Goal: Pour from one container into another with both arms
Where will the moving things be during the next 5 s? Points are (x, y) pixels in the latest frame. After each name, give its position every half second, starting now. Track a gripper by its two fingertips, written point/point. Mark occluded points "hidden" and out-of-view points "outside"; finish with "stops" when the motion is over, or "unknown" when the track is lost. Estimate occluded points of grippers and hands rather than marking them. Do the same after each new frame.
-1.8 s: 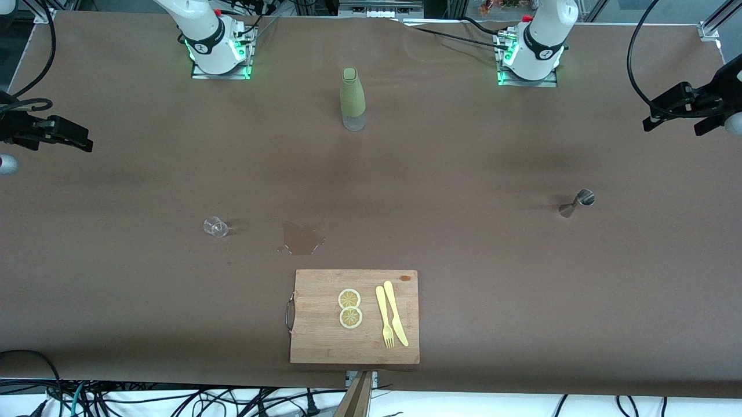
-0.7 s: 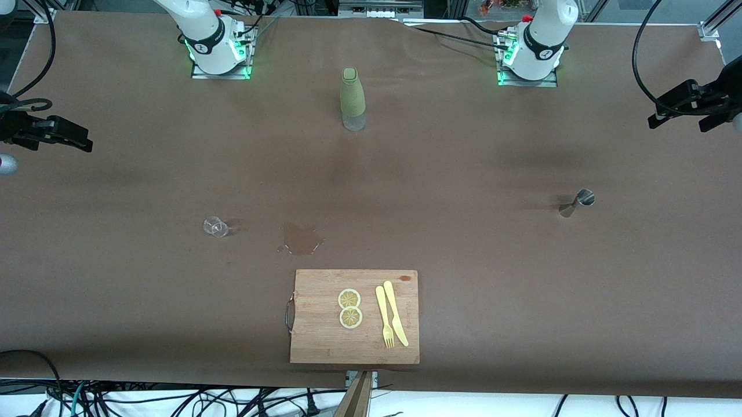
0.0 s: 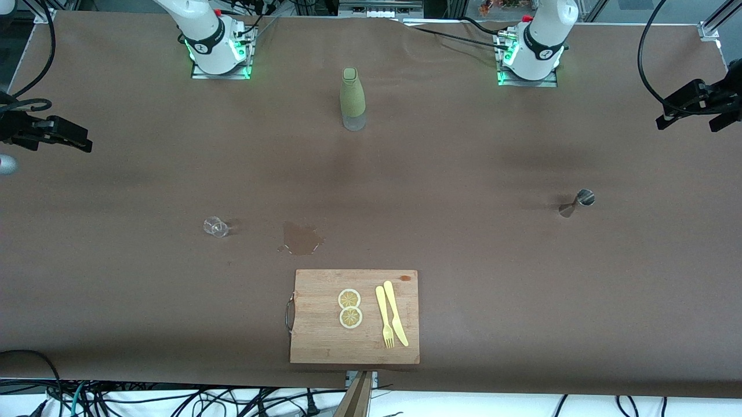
robot's left gripper: (660, 125)/(709, 126) (659, 127)/(708, 128) (659, 127)/(708, 128) (658, 127)/(707, 128) (657, 129)/(705, 129) (676, 139)/(724, 148) (680, 165)/(711, 191) (657, 182)/(670, 214) (626, 182)/(632, 213) (591, 189)/(595, 218) (572, 194)/(577, 223)
robot's right gripper: (38, 146)/(87, 147) (37, 146)/(86, 147) (37, 146)/(86, 147) (37, 146)/(86, 147) (35, 146)/(85, 148) (41, 161)/(89, 163) (70, 182)/(114, 184) (83, 190)/(125, 187) (94, 214)/(131, 197) (123, 232)/(148, 205) (151, 239)/(167, 209)

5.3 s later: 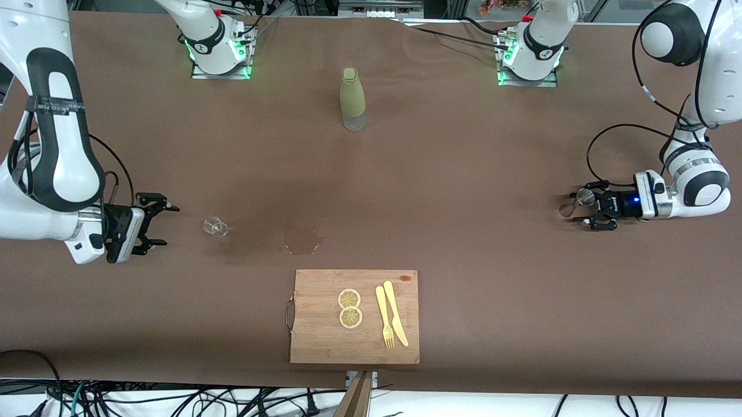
metal jigger: (577, 203) (577, 204) (570, 207) (560, 211) (550, 215) (483, 231) (408, 228) (364, 230) (333, 231) (318, 227) (315, 228)
robot's left gripper: (570, 197)/(574, 220) (570, 201)/(572, 215) (572, 205)/(573, 211) (571, 208)/(572, 214) (543, 217)/(543, 224) (480, 233)/(480, 240) (405, 228)/(405, 235) (362, 226)/(363, 233) (339, 229)/(341, 235) (321, 222)/(323, 229) (321, 224)/(323, 231)
robot's right gripper: (165, 241)/(177, 210) (184, 242)/(189, 210) (197, 240)/(199, 209) (207, 241)/(209, 211) (212, 239)/(214, 209) (217, 237)/(218, 208) (221, 237)/(223, 208) (224, 238)/(226, 209) (227, 235)/(229, 213) (230, 233)/(231, 218) (230, 234)/(231, 226)

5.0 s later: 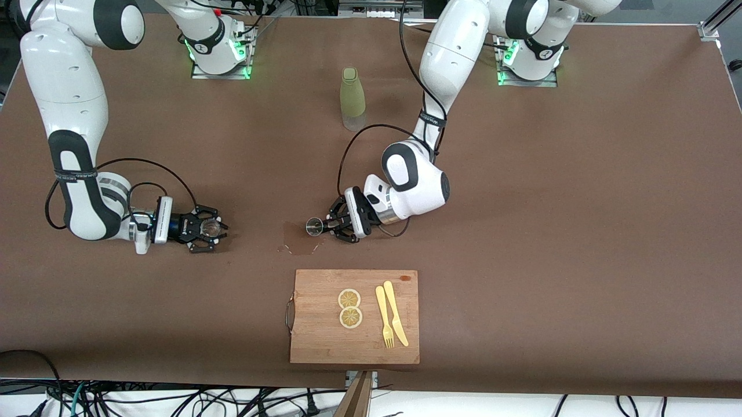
small clear glass: (213, 229) (217, 243) (237, 254) (260, 258) (274, 254) (275, 242) (276, 230) (275, 220) (284, 216) stops
robot's right gripper: (230, 235)/(231, 227) (237, 248)/(237, 240) (256, 259)/(257, 251) (277, 264)/(278, 255) (288, 259)/(288, 250) (296, 253)/(296, 244) (293, 229)/(291, 221) (288, 218)/(285, 209) (296, 214)/(294, 205) stops

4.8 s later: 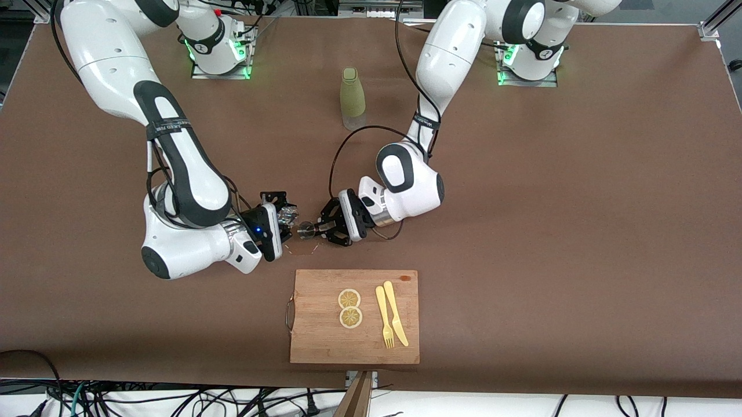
small clear glass: (288, 215) (286, 215) (289, 216) (291, 216) (293, 217) (292, 217) (293, 216) (286, 220) (251, 236) (216, 243) (211, 236)
metal jigger: (307, 232) (307, 232) (307, 232) (307, 232) (307, 232) (307, 232) (307, 232) (307, 232) (322, 240) (389, 241) (482, 217)
robot's left gripper: (312, 228)/(314, 235) (312, 228)/(314, 235) (312, 228)/(314, 235) (312, 228)/(314, 235) (312, 228)/(314, 235) (312, 228)/(314, 235) (312, 228)/(314, 235) (312, 228)/(314, 235) (324, 235)/(326, 242) (382, 240)/(382, 248) (480, 213)/(477, 220)
robot's right gripper: (297, 213)/(296, 204) (296, 213)/(295, 205) (299, 212)/(299, 204) (301, 212)/(301, 203) (301, 211)/(301, 203) (300, 211)/(301, 203) (302, 210)/(301, 202) (296, 217)/(294, 208) (267, 236)/(265, 227) (231, 248)/(231, 239) (229, 241)/(229, 233)

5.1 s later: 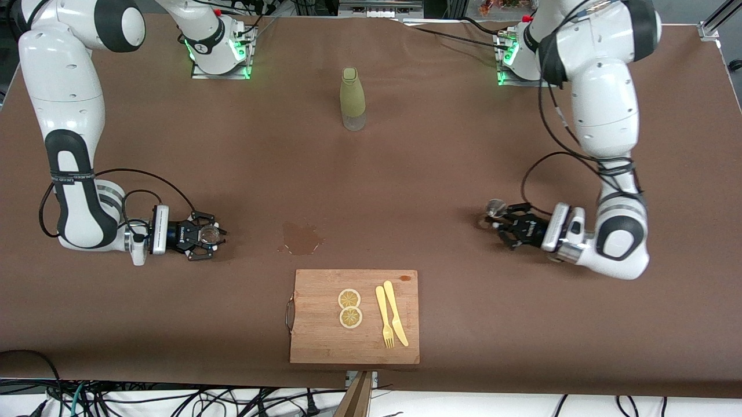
small clear glass: (211, 235) (210, 227) (210, 220) stops
metal jigger: (492, 214) (530, 222) (560, 229) (562, 231) stops
robot's left gripper: (489, 211)/(486, 218) (539, 210)/(537, 216) (553, 232)/(554, 239) (556, 235)/(557, 242) (557, 235)/(557, 242) (561, 226)/(564, 251) (630, 235)/(642, 268) (703, 215)/(726, 254) (736, 190)/outside (713, 167)/outside (670, 143)/(718, 160)
robot's right gripper: (228, 240)/(229, 232) (230, 227)/(230, 218) (227, 223)/(226, 213) (231, 224)/(230, 211) (223, 235)/(222, 208) (188, 238)/(189, 208) (158, 251)/(160, 219) (139, 245)/(150, 217) (118, 203)/(144, 184) (86, 152)/(123, 147) (64, 136)/(108, 136)

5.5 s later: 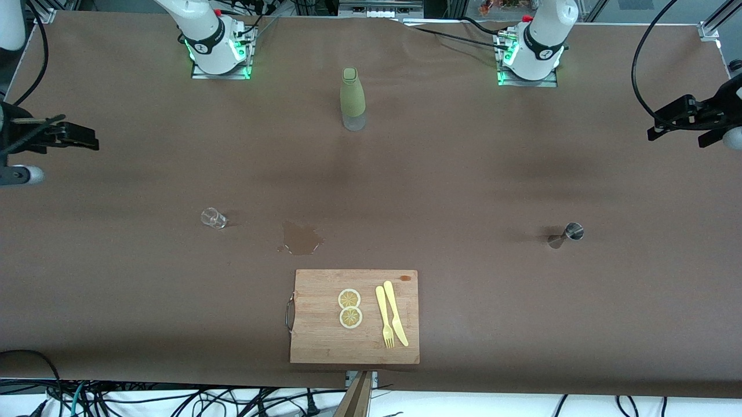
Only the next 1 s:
robot's right gripper: (44, 149)/(93, 146) (10, 132)/(64, 130) (33, 130)/(85, 130)

